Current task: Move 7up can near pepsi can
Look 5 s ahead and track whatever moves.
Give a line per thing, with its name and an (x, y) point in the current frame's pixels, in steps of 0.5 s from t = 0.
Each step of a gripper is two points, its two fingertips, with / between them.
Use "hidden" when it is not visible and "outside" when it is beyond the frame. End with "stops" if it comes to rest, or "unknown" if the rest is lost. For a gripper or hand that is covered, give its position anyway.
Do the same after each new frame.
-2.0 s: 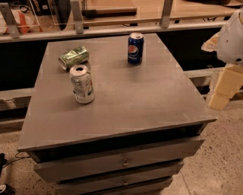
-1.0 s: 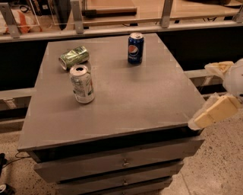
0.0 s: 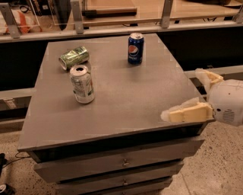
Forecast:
robot gripper with cream fingers: (162, 116)/(197, 72) (160, 118)/(194, 73) (150, 118)/(185, 75) (137, 118)/(172, 76) (123, 118)/(159, 77) (108, 114)/(144, 73) (93, 111)/(129, 71) (88, 111)/(124, 72) (80, 110)/(116, 72) (72, 109)/(107, 70) (66, 109)/(98, 69)

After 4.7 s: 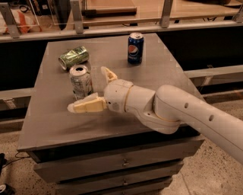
silver 7up can: (82, 84) (82, 84) (80, 85) (76, 87) (79, 86) (99, 83) (122, 80) (147, 74) (170, 71) (171, 69) (170, 65)
robot gripper with cream fingers: (69, 108)/(103, 69) (65, 110)/(96, 70) (64, 104)/(89, 72) (64, 95)/(82, 75) (69, 90)/(85, 75) (89, 86)/(105, 72) (112, 84)/(128, 69) (136, 76)/(155, 63) (158, 72)/(178, 61) (159, 69)/(180, 59) (158, 64)/(178, 55)

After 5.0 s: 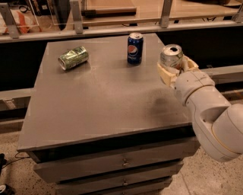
silver 7up can: (170, 65) (168, 62) (166, 59) (163, 56) (159, 54) (155, 54) (153, 54) stops
robot gripper with cream fingers: (158, 64)/(178, 55) (157, 60)/(176, 53) (155, 56)/(174, 51) (153, 53)/(171, 49) (149, 51)/(166, 48) (146, 51)/(162, 47) (144, 51)/(161, 46) (140, 52)/(163, 47) (134, 55)/(171, 48) (133, 58)/(179, 49) (139, 62)/(187, 50)

